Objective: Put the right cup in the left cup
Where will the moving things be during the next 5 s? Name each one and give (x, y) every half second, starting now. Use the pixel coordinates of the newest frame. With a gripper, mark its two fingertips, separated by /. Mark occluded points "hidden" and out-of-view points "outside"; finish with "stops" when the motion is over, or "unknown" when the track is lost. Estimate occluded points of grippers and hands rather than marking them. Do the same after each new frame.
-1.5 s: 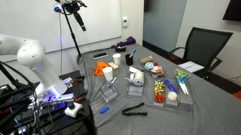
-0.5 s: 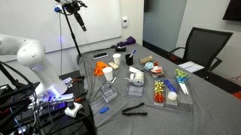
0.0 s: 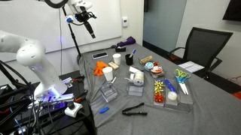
gripper: (94, 37)/(92, 34) (100, 47)/(97, 43) (102, 54)/(100, 49) (102, 53)/(100, 49) (102, 56)/(100, 52) (103, 62)/(101, 57) (105, 66)/(103, 61) (107, 68)/(106, 64) (108, 71)/(107, 66) (109, 72)/(109, 70) (110, 70)/(110, 70)

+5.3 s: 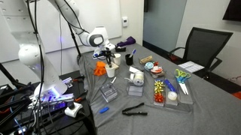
white paper cup: (110, 70) (111, 62) (111, 59) (111, 56) (112, 53) (112, 50) (114, 50) (116, 51) (115, 52) (115, 54) (116, 54)
gripper: (111, 67)/(111, 67) (111, 59)/(111, 59) (111, 55)/(111, 55) (111, 55)/(111, 54) (111, 49)/(111, 49) (113, 46)/(113, 46) (115, 47)/(115, 47) (117, 48)/(117, 48) (116, 49)/(116, 49) (117, 51)/(117, 51) (118, 52)/(118, 52)

